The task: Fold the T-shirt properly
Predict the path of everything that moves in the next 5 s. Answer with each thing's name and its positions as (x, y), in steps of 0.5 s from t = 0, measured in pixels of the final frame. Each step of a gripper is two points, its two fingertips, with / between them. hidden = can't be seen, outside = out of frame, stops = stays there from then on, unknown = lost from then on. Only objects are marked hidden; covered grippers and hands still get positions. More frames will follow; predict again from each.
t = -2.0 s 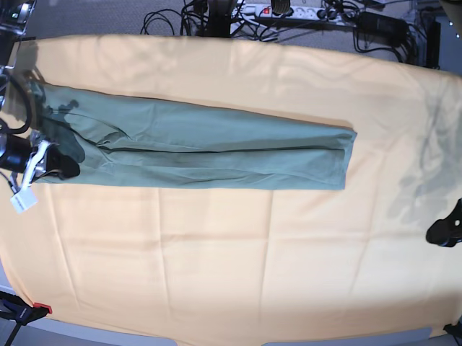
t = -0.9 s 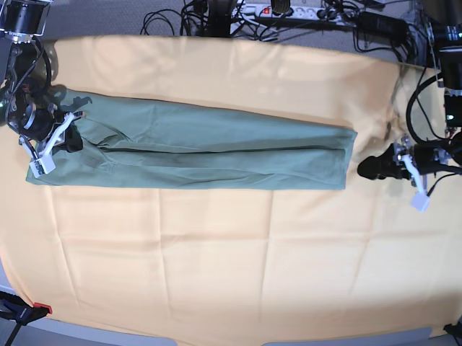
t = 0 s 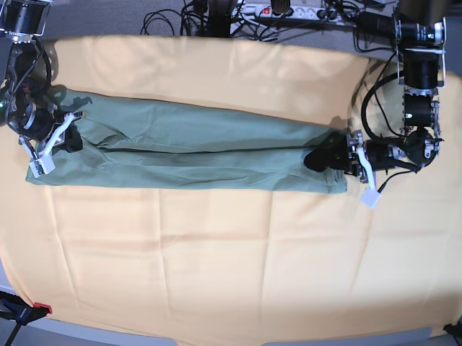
teal T-shirt: (182, 146) (180, 148) (178, 149) (166, 149) (148, 147) (134, 146) (133, 145) (132, 143) (132, 143) (130, 143) (125, 144)
robot's left gripper: (315, 167)/(307, 164) (311, 166)/(311, 166) (306, 178)/(305, 178) (265, 184)/(264, 183) (213, 184)/(212, 183) (201, 176)/(199, 174) (176, 161)/(171, 152) (190, 168)/(190, 168) (235, 184)/(235, 184) (283, 193)/(283, 193) (288, 193)/(287, 193)
robot's right gripper: (81, 148)/(80, 149) (81, 148)/(80, 149) (81, 148)/(80, 148) (80, 147)/(79, 147) (79, 147)/(78, 147) (79, 147)/(78, 147) (79, 147)/(78, 147) (83, 154)/(64, 160) (24, 156)/(9, 150) (45, 131)/(39, 124) (71, 130)/(70, 129)

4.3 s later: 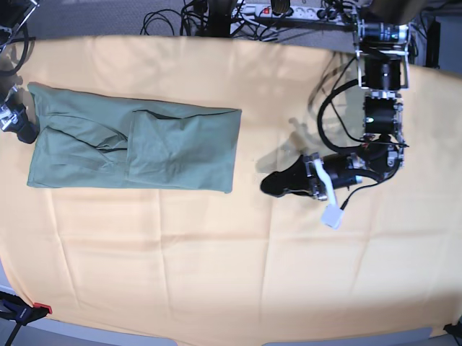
teal T-shirt: (131, 143) (127, 144) (123, 145) (118, 146) (138, 146) (157, 146) (176, 146) (187, 140) (186, 140) (186, 140) (186, 144)
robot's left gripper: (267, 191)/(267, 191) (288, 193)/(288, 193) (288, 193)/(288, 193) (296, 192)/(296, 192) (296, 191)/(296, 191) (296, 188)/(296, 188) (296, 188)/(296, 188) (294, 186)/(294, 186) (223, 126)/(223, 125) (178, 88)/(178, 87) (185, 107)/(185, 107)
robot's right gripper: (37, 135)/(30, 127) (73, 134)/(66, 129) (71, 141)/(69, 140) (47, 160)/(45, 160) (86, 173)/(83, 175) (183, 154)/(180, 157) (245, 135)/(220, 170) (190, 190)/(189, 191) (135, 221)/(134, 222) (153, 215)/(153, 216) (144, 198)/(143, 198)

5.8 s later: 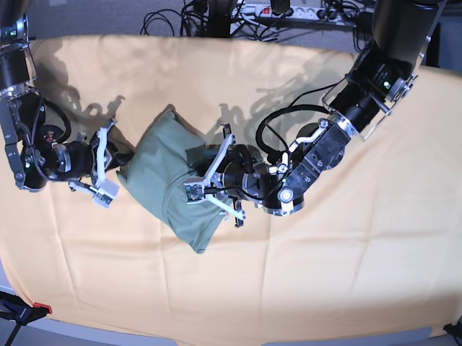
teal T-shirt: (182, 177) (183, 177) (186, 170) (189, 153) (184, 143) (180, 141) stops
robot's left gripper: (201, 175)/(201, 175) (189, 193)/(189, 193) (229, 188)/(229, 188) (242, 188)/(242, 188) (242, 188)/(242, 188) (254, 185)/(254, 184) (315, 128)/(315, 127) (355, 37)/(355, 37) outside outside (294, 7)/(294, 7)
robot's right gripper: (136, 159)/(135, 160) (119, 211)/(118, 212) (140, 190)/(139, 191) (147, 131)/(147, 132) (151, 88)/(151, 89) (97, 146)/(97, 146) (76, 111)/(75, 111) (48, 39)/(48, 40) outside outside outside

